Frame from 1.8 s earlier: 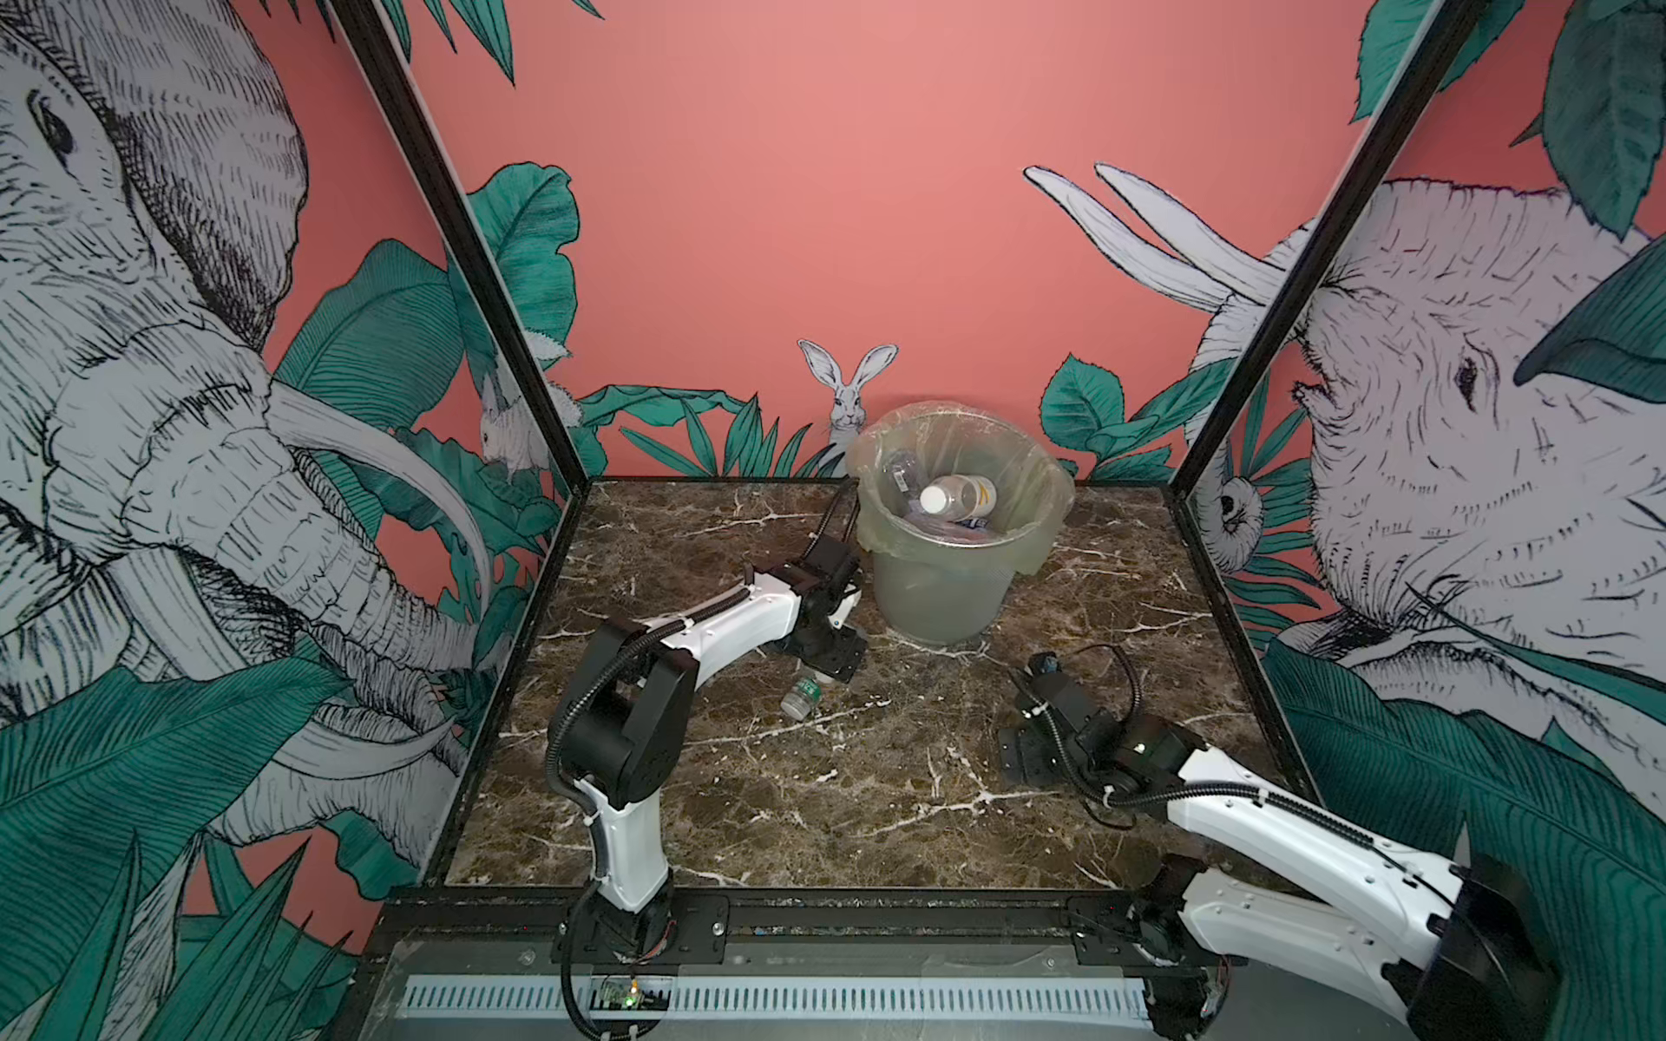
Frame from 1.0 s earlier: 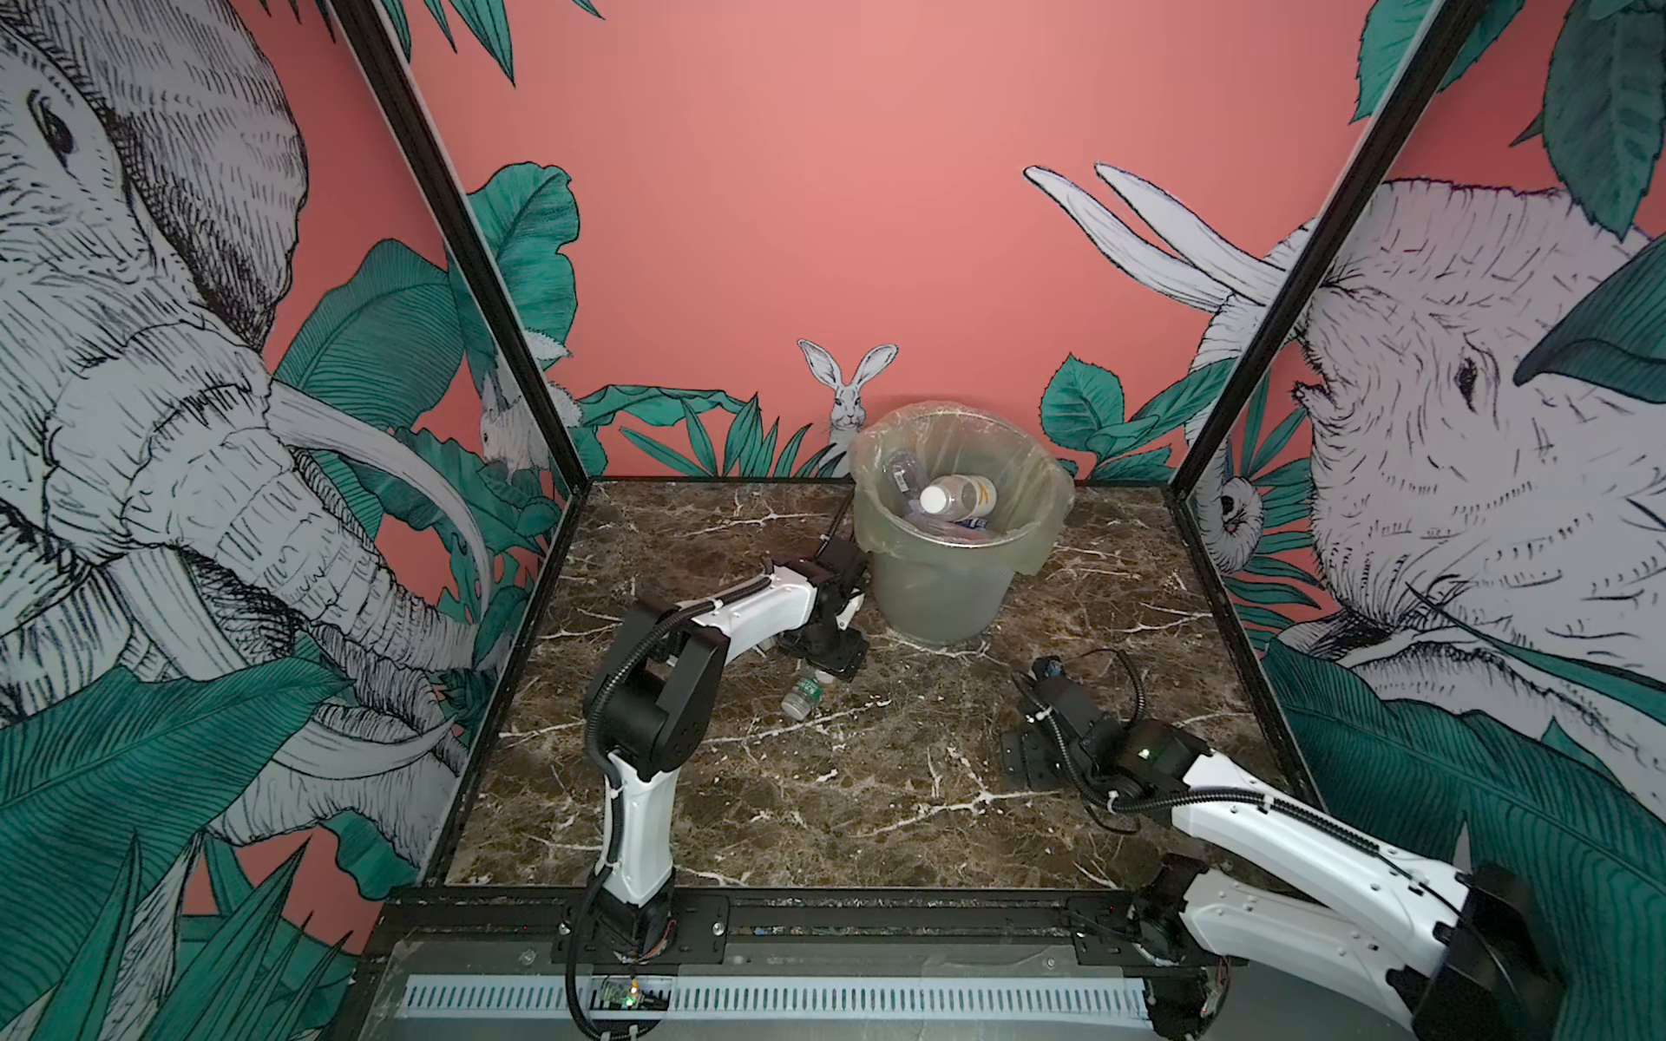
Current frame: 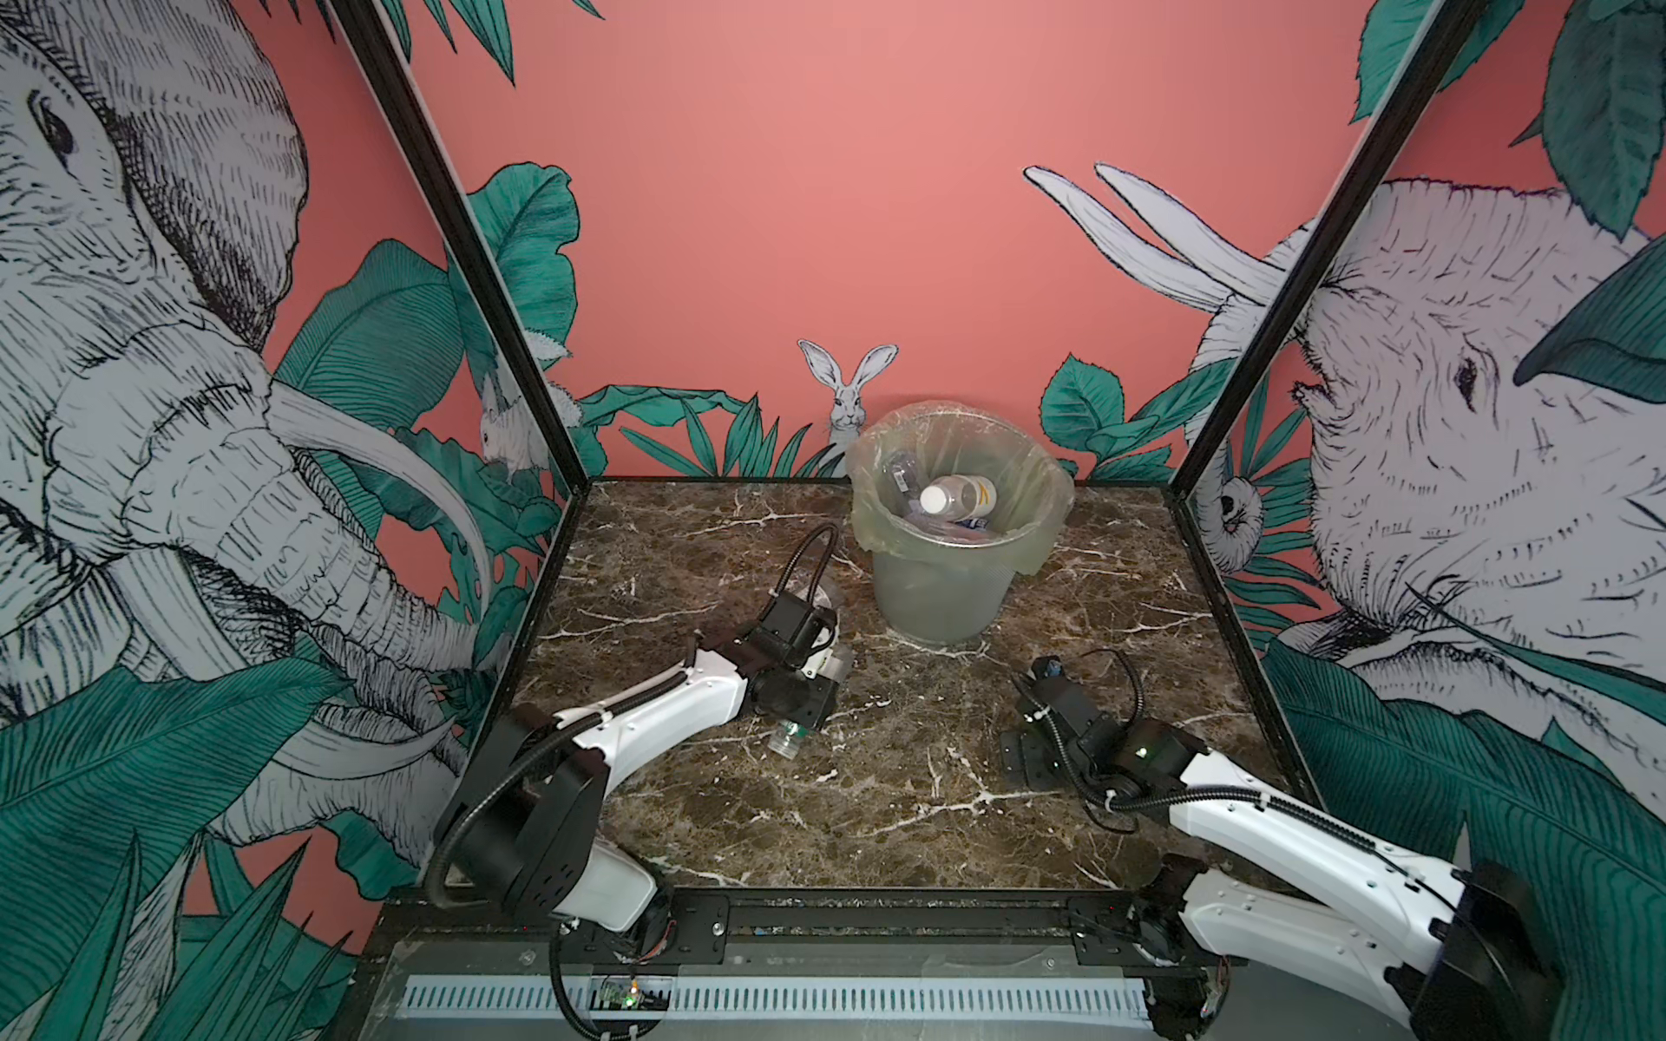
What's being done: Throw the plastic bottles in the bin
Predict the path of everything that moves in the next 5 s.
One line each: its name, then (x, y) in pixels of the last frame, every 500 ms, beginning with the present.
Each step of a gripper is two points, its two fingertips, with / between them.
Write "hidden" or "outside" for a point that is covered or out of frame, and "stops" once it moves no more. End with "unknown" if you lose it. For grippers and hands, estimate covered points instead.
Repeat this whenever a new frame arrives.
clear bottle with green label: (804, 708) (784, 678) (804, 489) (975, 439) (987, 481) stops
left gripper: (820, 721)/(791, 703) (800, 700)/(773, 688) (825, 526)/(794, 515) (978, 470)/(991, 434) (925, 512)/(944, 463) (835, 583)/(850, 537) (804, 625)/(812, 585) (817, 630)/(810, 593) (823, 625)/(802, 596) (820, 629)/(797, 598) (820, 632)/(789, 606)
right gripper: (1007, 778)/(1002, 734) (1006, 778)/(1000, 734) (1005, 776)/(1000, 731) (1018, 779)/(1016, 729) (1015, 776)/(1012, 727) (994, 755)/(989, 708) stops

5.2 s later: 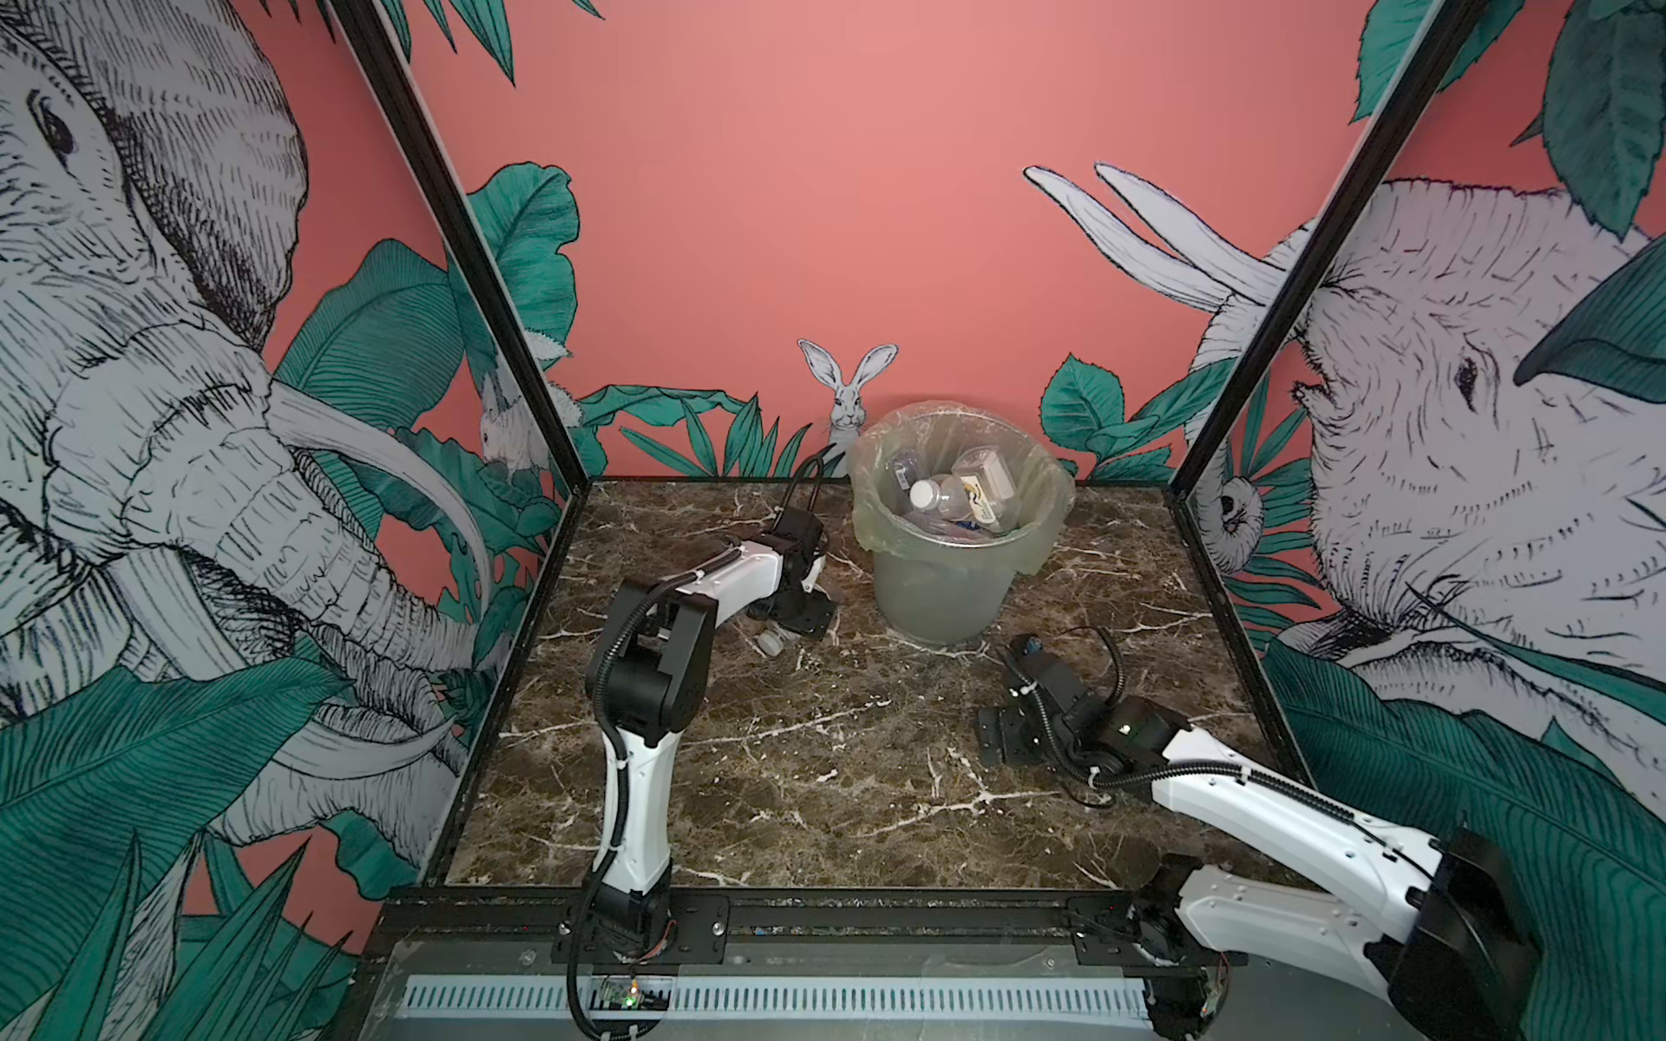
clear bottle with white and orange label: (794, 617) (791, 629) (788, 653) (780, 641) (817, 444) (941, 484) (966, 492) stops
left gripper: (820, 632)/(786, 609) (811, 643)/(779, 626) (806, 672)/(776, 656) (800, 673)/(769, 665) (847, 482)/(816, 477) (929, 491)/(943, 452) (882, 497)/(916, 430) (846, 583)/(864, 526) (789, 645)/(796, 591) (747, 648)/(742, 601) (718, 663)/(714, 617)
right gripper: (984, 757)/(979, 710) (985, 759)/(980, 713) (989, 768)/(984, 721) (998, 779)/(993, 733) (1007, 773)/(1004, 727) (1016, 775)/(1014, 726) (1018, 778)/(1015, 729) (1020, 757)/(1018, 708) (1039, 710)/(1039, 664) (1070, 677)/(1078, 630) (1073, 670)/(1081, 625)

